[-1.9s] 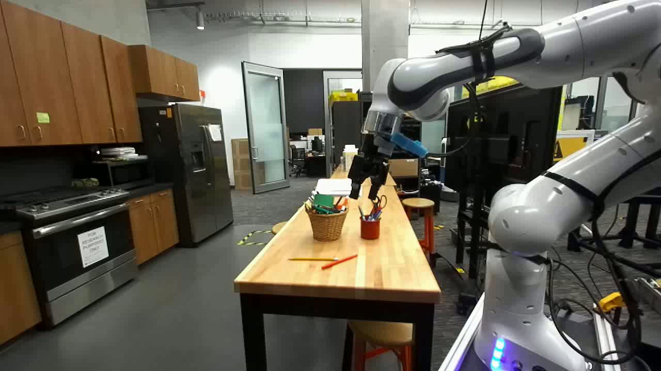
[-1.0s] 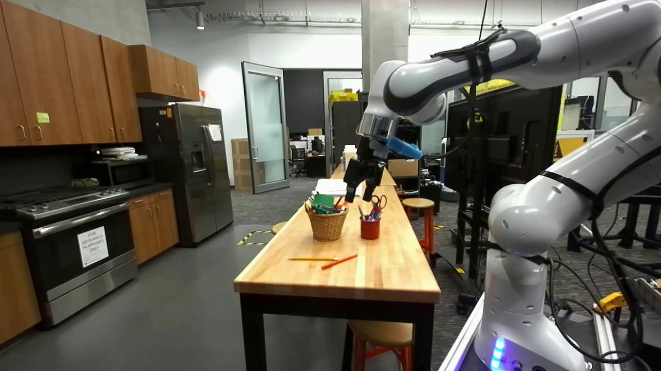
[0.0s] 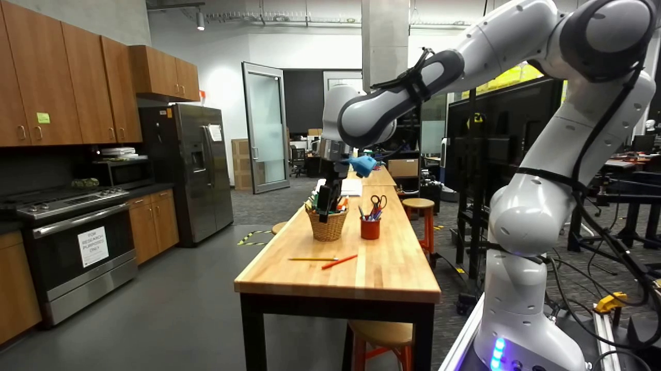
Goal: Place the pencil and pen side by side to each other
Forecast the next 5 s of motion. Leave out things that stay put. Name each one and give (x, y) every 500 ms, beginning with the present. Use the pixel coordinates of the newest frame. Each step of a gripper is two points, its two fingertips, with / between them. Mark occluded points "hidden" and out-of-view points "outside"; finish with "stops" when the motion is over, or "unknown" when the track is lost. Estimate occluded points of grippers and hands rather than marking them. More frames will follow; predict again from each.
gripper: (332, 212)/(323, 223) (314, 209)/(307, 220) (308, 214)/(302, 225) (309, 221)/(303, 232) (310, 229)/(305, 241) (310, 230)/(305, 241) (312, 240)/(307, 252) (314, 246)/(310, 258) (313, 251)/(310, 263) (312, 258)/(311, 264) (311, 261)/(310, 262)

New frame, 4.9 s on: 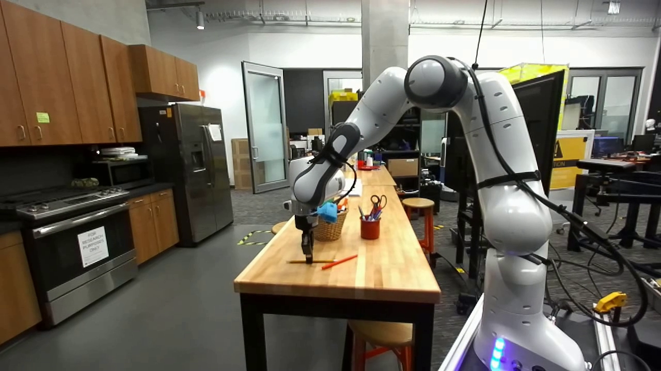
yellow pencil: (312, 261) (312, 259) (312, 252) (315, 251) (322, 255) (330, 261) (338, 266) (351, 268) (362, 267) (370, 265) (376, 263)
gripper: (311, 261)/(310, 262) (311, 260)/(311, 261) (310, 252)/(310, 253) (314, 251)/(313, 252) (320, 255)/(319, 256) (327, 261)/(326, 262) (336, 266)/(334, 266) (352, 267)/(350, 267) (364, 266)/(361, 266) (372, 265)/(369, 265) (378, 261)/(375, 261)

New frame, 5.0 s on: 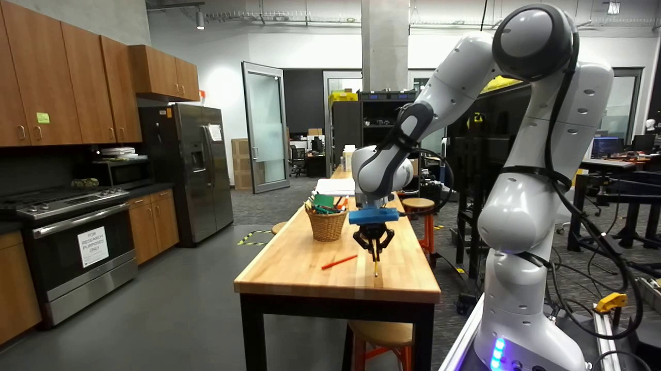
gripper: (378, 261)/(375, 261) (380, 259)/(377, 259) (379, 259)/(376, 260) (376, 262)/(374, 262) (375, 265)/(373, 265) (378, 264)/(369, 265) (381, 260)/(359, 260) (374, 250)/(349, 250) (363, 248)/(338, 245) (352, 254)/(327, 250) (351, 261)/(328, 256)

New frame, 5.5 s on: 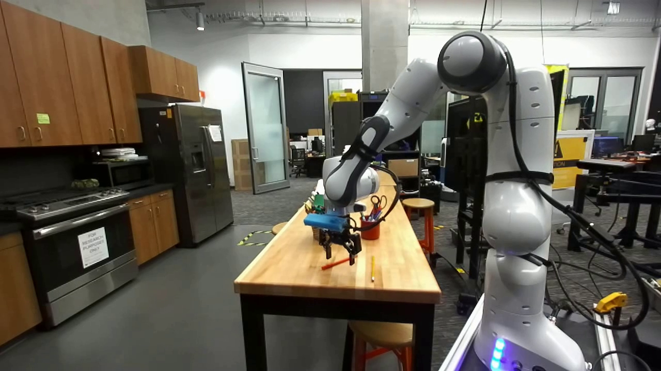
red pen: (340, 262) (340, 262) (341, 262) (336, 256) (331, 249) (327, 246) (326, 244) (331, 247) (338, 246) (332, 244) (321, 245)
gripper: (351, 264)/(330, 258) (347, 265)/(333, 260) (341, 264)/(338, 264) (337, 261)/(334, 260) (332, 250)/(329, 250) (328, 247)/(326, 247) (328, 246)/(326, 246) (334, 249)/(333, 250) (346, 248)/(345, 249) (338, 241)/(339, 242) (323, 244)/(324, 245)

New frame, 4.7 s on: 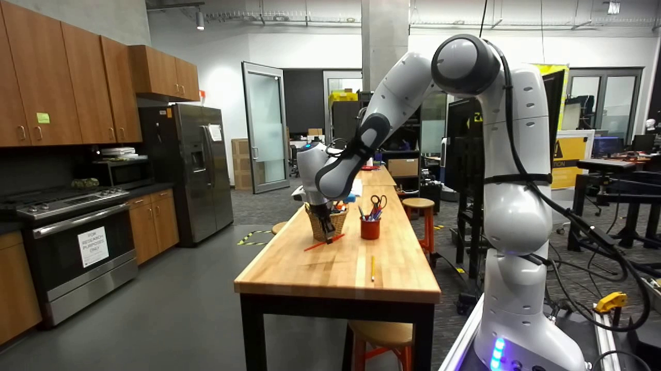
red pen: (324, 242) (319, 248) (327, 247) (333, 247) (337, 248) (340, 252) (344, 257) (348, 262) (352, 266) (356, 267) (359, 266)
gripper: (329, 241)/(330, 242) (321, 248)/(322, 248) (327, 249)/(330, 249) (335, 245)/(337, 245) (338, 248)/(341, 248) (341, 251)/(344, 251) (343, 256)/(346, 256) (348, 263)/(351, 262) (352, 266)/(354, 266) (357, 267)/(359, 267) (360, 264)/(363, 264)

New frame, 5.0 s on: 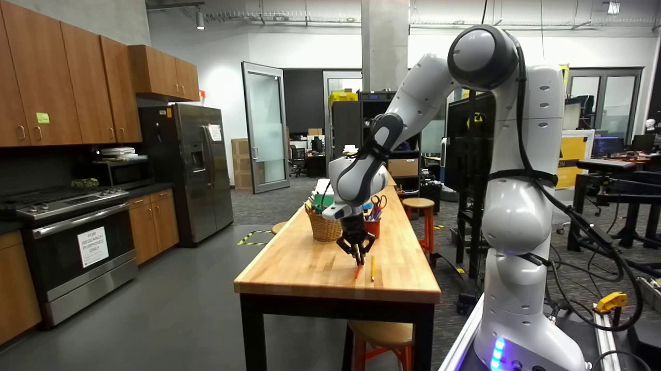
gripper: (360, 264)/(363, 264) (360, 264)/(363, 264) (361, 267)/(364, 266) (361, 267)/(364, 267) (362, 267)/(364, 266) (362, 266)/(365, 265) (356, 264)/(371, 263) (346, 252)/(370, 254) (337, 239)/(356, 246) (334, 231)/(344, 239) (332, 225)/(329, 235)

